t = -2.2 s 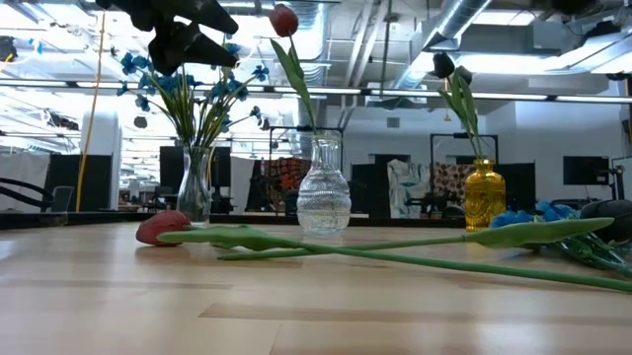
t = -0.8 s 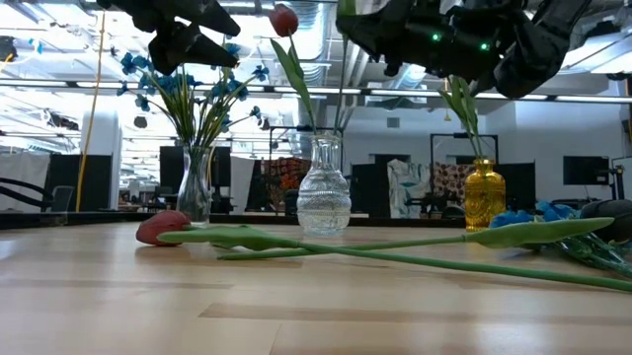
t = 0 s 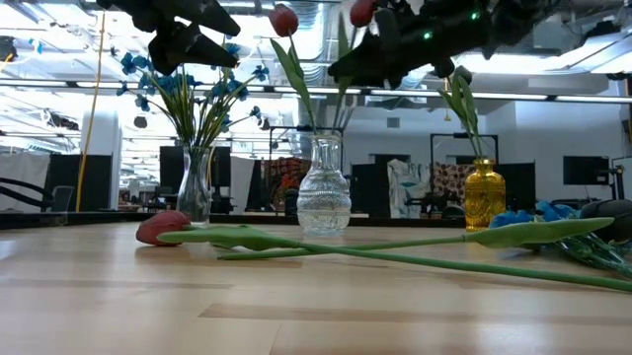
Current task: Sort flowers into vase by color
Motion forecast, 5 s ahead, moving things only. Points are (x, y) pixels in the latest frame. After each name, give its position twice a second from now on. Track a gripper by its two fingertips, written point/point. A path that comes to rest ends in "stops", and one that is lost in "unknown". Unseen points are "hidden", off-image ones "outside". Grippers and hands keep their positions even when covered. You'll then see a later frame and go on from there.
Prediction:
red tulip: (351, 251) (351, 251) (351, 251) (351, 251) (351, 252) (351, 253) (343, 250) (323, 200) (336, 106) (400, 40) (418, 3)
black tulip: (459, 238) (459, 238) (459, 238) (459, 238) (460, 238) (463, 238) (468, 237) (473, 236) stops
robot's left gripper: (235, 62)/(238, 35) (235, 62)/(238, 35) (235, 62)/(238, 35) (235, 62)/(238, 35) (235, 62)/(237, 34) (235, 62)/(237, 34) (235, 62)/(237, 35) (235, 62)/(237, 35) (233, 40)/(232, 11) (234, 35)/(234, 10) (282, 41)/(288, 17)
robot's right gripper: (329, 71)/(335, 79) (382, 60)/(382, 69) (401, 33)/(396, 55) (373, 110)/(369, 132) (303, 186)/(312, 196) (257, 230)/(271, 229) (288, 256)/(299, 252) (295, 241)/(296, 241) (333, 54)/(333, 57) outside outside

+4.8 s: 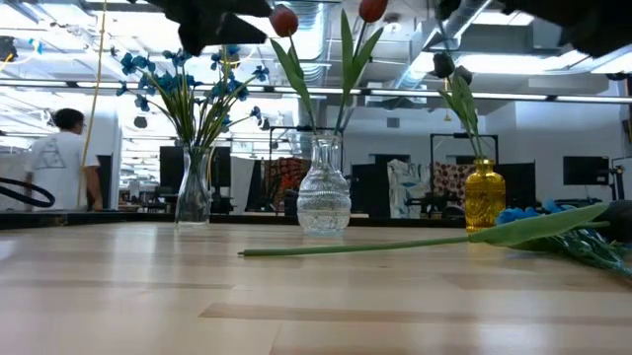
red tulip: (350, 91) (345, 91) (341, 91) (339, 92) (338, 92) (335, 92) (329, 91) (323, 91) (322, 91) (329, 91) (335, 91)
red tulip: (437, 0) (389, 7) (340, 13) (327, 21) (323, 26) (320, 32) (313, 42) (306, 53) (302, 63) (300, 72) (298, 81)
robot's left gripper: (265, 39)/(270, 17) (286, 43)/(292, 19) stops
robot's right gripper: outside outside outside outside outside outside outside (293, 19)/(293, 20) (291, 31)/(293, 33) (290, 32)/(296, 35) (289, 52)/(306, 56)

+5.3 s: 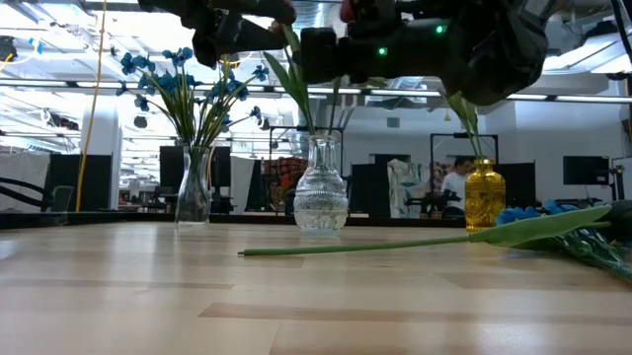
black tulip: (474, 237) (474, 237) (474, 237) (474, 237) (474, 237) (474, 237) (474, 237) (474, 230) (450, 163) (405, 81) (367, 43)
robot's left gripper: (284, 43)/(292, 18) (284, 44)/(292, 18) (288, 39)/(292, 9) (317, 61)/(325, 31) (428, 90)/(455, 69) (505, 178)/(550, 174) (498, 252)/(527, 256) (502, 251)/(508, 251) (504, 152)/(506, 151) (435, 98)/(437, 97) (370, 40)/(371, 39)
robot's right gripper: (296, 57)/(316, 56) (309, 54)/(330, 50) (322, 35)/(337, 28) (410, 27)/(410, 24) (480, 70)/(472, 71) (507, 106)/(493, 107) (515, 116)/(497, 117) (531, 72)/(513, 79) (525, 78)/(515, 81) (521, 78)/(516, 85) (520, 77)/(515, 85)

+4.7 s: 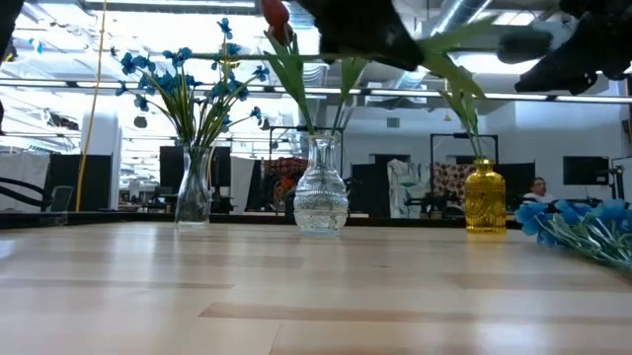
black tulip: (385, 55) (355, 34) (331, 18) (329, 18) (323, 12) (320, 10) (320, 11) (353, 16) (408, 23) (451, 27) (474, 23)
robot's left gripper: (416, 68)/(417, 67) (368, 24)/(369, 23) (376, 8)/(377, 6) (377, 0)/outside outside outside outside outside (379, 9)/outside (374, 28)/(383, 8) (374, 28)/(383, 8)
robot's right gripper: (521, 79)/(516, 87) (519, 70)/(513, 80) (493, 46)/(492, 69) (452, 14)/(446, 40) outside outside outside outside outside outside outside

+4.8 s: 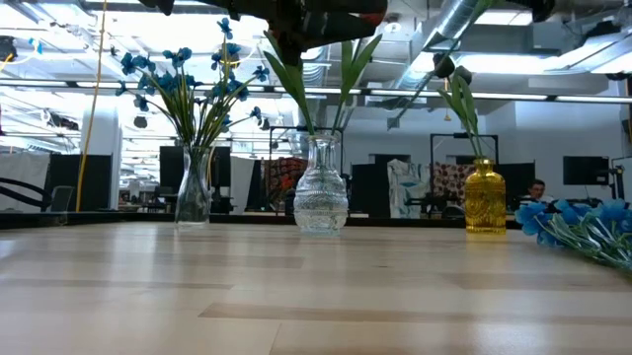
black tulip: (468, 27) (483, 17) (496, 14) (504, 33) (512, 51) (507, 59) (500, 65) (495, 77) (487, 94) (483, 104) (480, 112)
robot's left gripper: (374, 28)/(383, 8) (374, 29)/(383, 9) (374, 29)/(383, 9) (373, 37)/(383, 18) stops
robot's right gripper: outside outside outside (505, 6)/(506, 7) (502, 27)/(504, 27) (496, 32)/(498, 32) (487, 38)/(489, 38) (481, 51)/(482, 51) (470, 72)/(472, 71) (465, 80)/(470, 76) (474, 94)/(485, 89)

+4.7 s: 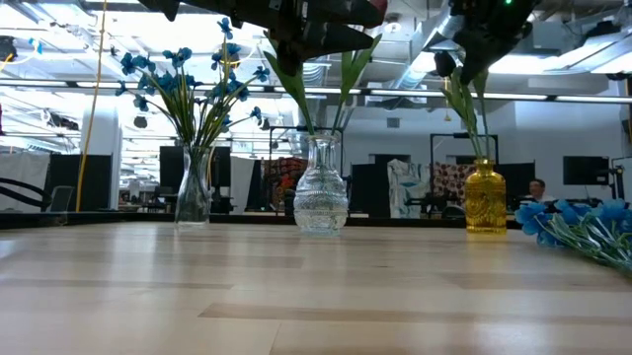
black tulip: (481, 108) (480, 115) (478, 121) stops
bunch of blue flowers: (592, 238) (592, 238) (592, 238) (592, 238) (592, 238) (592, 238) (592, 238) (592, 238) (591, 238) (587, 236) (569, 211)
robot's left gripper: (372, 41)/(381, 22) (372, 41)/(382, 22) (372, 41)/(381, 22) (372, 41)/(381, 22) (368, 52)/(377, 35) (365, 60)/(374, 44) (361, 69)/(370, 55) (359, 74)/(367, 62) (358, 77)/(365, 65) (358, 78)/(365, 65) (353, 67)/(359, 53)
robot's right gripper: (462, 83)/(471, 78) (488, 102)/(499, 96) (520, 110)/(527, 106) (553, 103)/(570, 107) (564, 82)/(599, 89) (596, 133)/outside (576, 194)/outside (572, 224)/outside (592, 255)/outside (617, 256)/outside (622, 251)/outside

